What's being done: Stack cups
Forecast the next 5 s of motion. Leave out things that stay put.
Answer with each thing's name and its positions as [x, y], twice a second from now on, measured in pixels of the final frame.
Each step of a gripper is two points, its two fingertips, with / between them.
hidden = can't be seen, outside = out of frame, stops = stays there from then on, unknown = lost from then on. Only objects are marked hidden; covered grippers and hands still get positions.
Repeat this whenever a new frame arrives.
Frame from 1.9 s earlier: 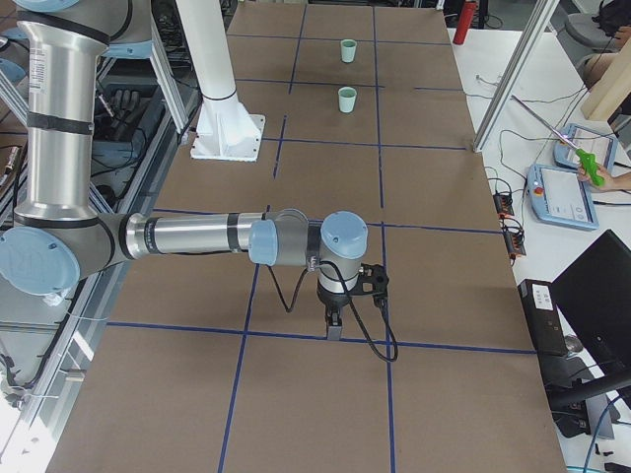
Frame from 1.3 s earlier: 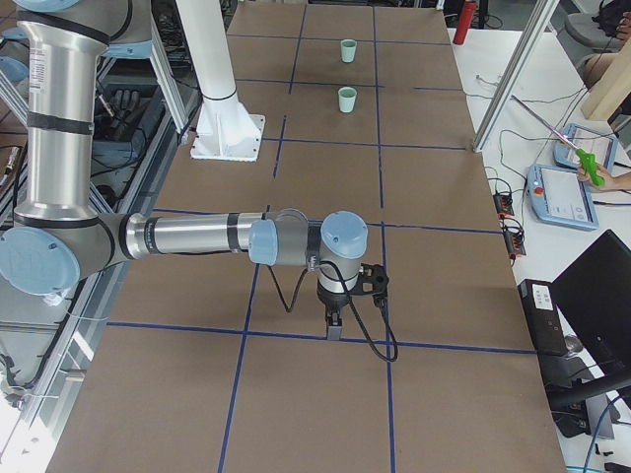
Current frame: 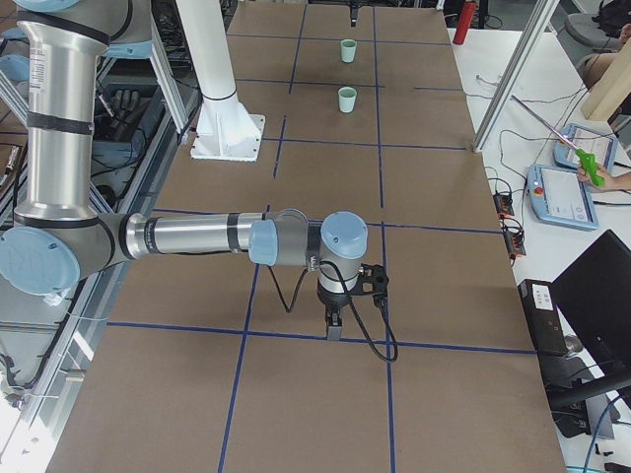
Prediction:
mint green cup: [348, 50] [348, 50] [348, 50] [347, 51] [349, 49] [352, 45] [354, 40] [353, 59] [352, 71] [351, 80] [350, 87]
robot's left gripper: [349, 22]/[350, 30] [347, 35]/[347, 42] [345, 40]/[345, 47] [344, 46]/[344, 51] [346, 48]/[346, 49] [345, 41]/[345, 42] [349, 36]/[349, 37] [349, 56]/[349, 56] [346, 73]/[346, 73] [346, 78]/[346, 78] [345, 79]/[345, 79]

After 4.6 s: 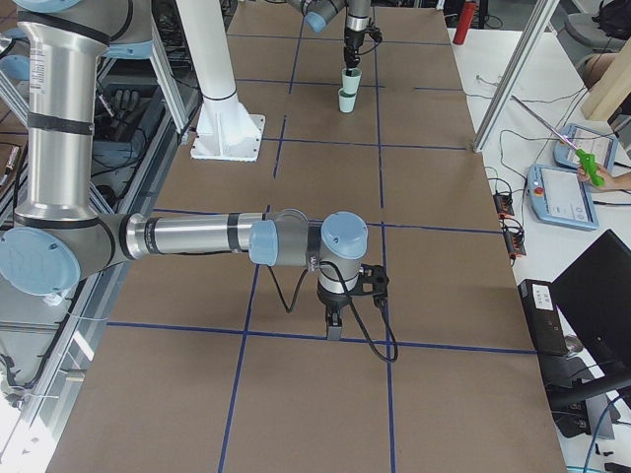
mint green cup: [351, 81] [349, 87] [348, 94] stops
robot's left gripper: [346, 78]/[346, 78] [345, 79]/[345, 79] [343, 78]/[345, 81] [343, 68]/[349, 77] [369, 39]/[373, 48] [383, 7]/[382, 17] outside outside stops

